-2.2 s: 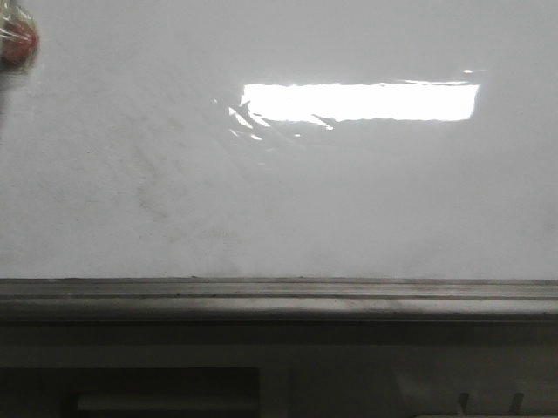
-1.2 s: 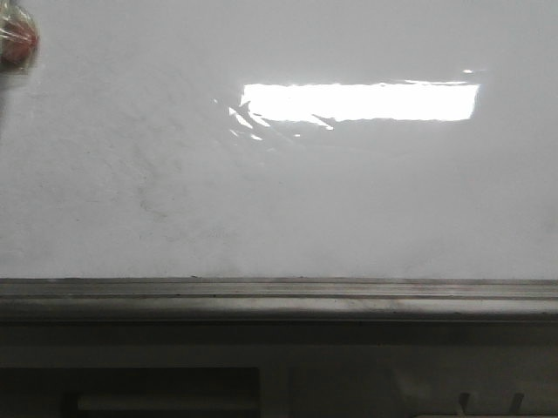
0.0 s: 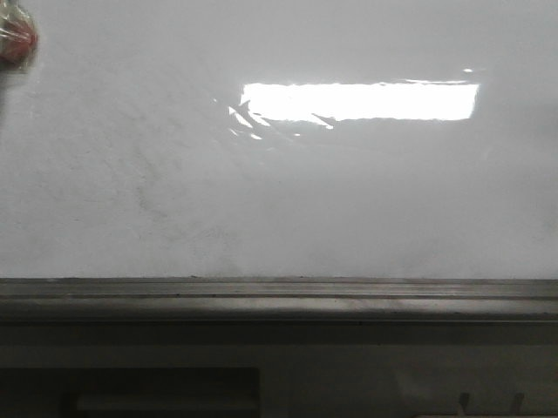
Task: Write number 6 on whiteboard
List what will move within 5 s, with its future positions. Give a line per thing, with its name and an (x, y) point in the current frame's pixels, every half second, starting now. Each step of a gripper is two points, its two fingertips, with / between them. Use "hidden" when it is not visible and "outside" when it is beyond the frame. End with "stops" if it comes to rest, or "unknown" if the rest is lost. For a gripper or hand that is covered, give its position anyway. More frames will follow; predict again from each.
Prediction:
whiteboard marker with taped red magnet: (3, 33) (3, 33) (3, 33) (14, 9) (97, 82) (127, 91) (134, 75) (142, 64) hidden hidden (317, 60)
left gripper: outside outside (10, 57)/(0, 50) (11, 41)/(0, 25) (65, 134)/(59, 103) (95, 146)/(89, 111) (105, 128)/(99, 94) (119, 94)/(84, 42) outside outside outside
right gripper: outside outside outside outside (389, 29)/(375, 0) (277, 56)/(267, 0) (213, 48)/(192, 9) (203, 42)/(177, 12) outside outside (373, 38)/(347, 22)

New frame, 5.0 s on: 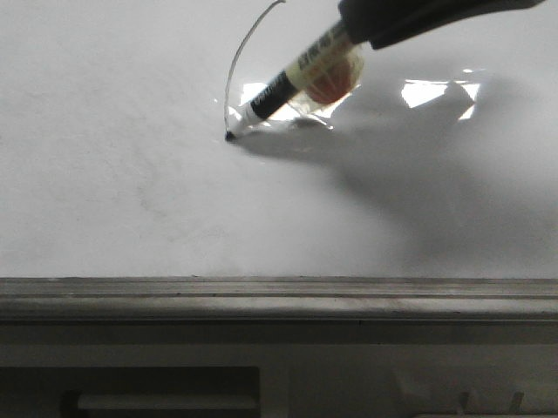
whiteboard marker with taped red magnet: (317, 60) (296, 44) (275, 44) (253, 41) (232, 31) (214, 32) (119, 21) (24, 22) (56, 37) (51, 36) (50, 38)
left gripper: outside outside outside outside (247, 76)/(195, 53) (222, 70)/(194, 51) (135, 43)/(109, 33) (44, 34)/(17, 29) (75, 57)/(47, 50) (86, 59)/(26, 68) outside
right gripper: (373, 38)/(347, 22) (352, 21)/(327, 6) (341, 12)/(319, 0) outside outside outside outside outside outside outside outside

